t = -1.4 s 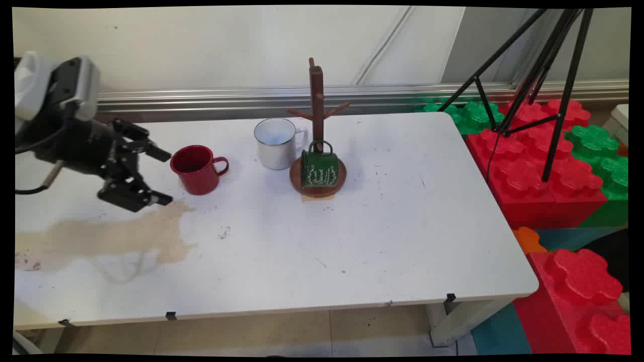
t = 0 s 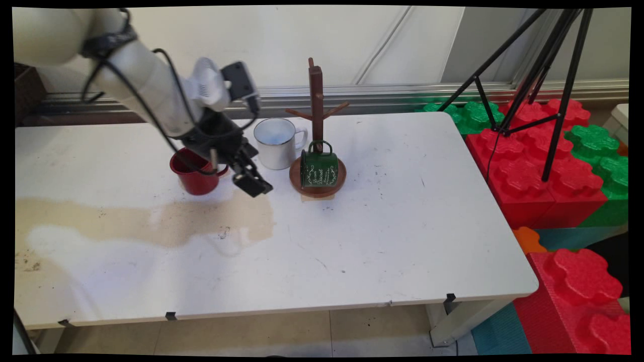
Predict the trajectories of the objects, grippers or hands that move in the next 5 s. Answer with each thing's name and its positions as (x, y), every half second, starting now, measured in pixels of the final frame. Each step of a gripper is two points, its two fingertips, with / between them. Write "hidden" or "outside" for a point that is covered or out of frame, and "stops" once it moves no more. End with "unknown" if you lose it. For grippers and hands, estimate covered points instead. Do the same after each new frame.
green patterned mug: (320, 168) (320, 168) (320, 168) (320, 168) (321, 167) (322, 166) (323, 165) (324, 165) (325, 164) (323, 170) (316, 183)
black robot gripper: (257, 152)/(271, 188) (275, 157)/(290, 191) (292, 163)/(307, 192) (303, 164)/(318, 191) (312, 166)/(326, 188) (318, 171)/(327, 184) (321, 174)/(328, 182) (322, 174)/(328, 180) (325, 174)/(331, 179) (322, 182)/(328, 187) (311, 198)/(315, 204)

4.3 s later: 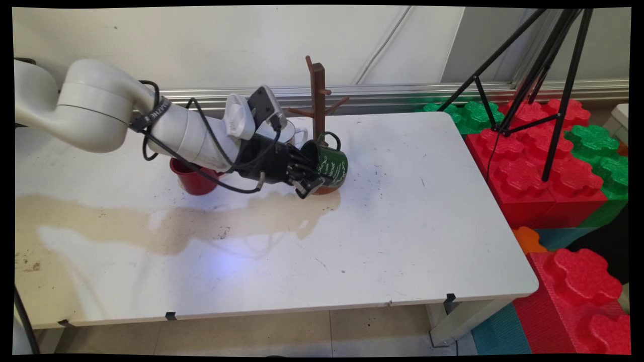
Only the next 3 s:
green patterned mug: (325, 165) (320, 179) (305, 191) (293, 206) (290, 217) (293, 225) (295, 230)
black robot gripper: (325, 176)/(331, 181) (317, 194)/(321, 200) (299, 206)/(302, 212) (285, 219)/(287, 226) (281, 229)/(281, 236) (283, 235)/(283, 242) (285, 239)/(284, 246)

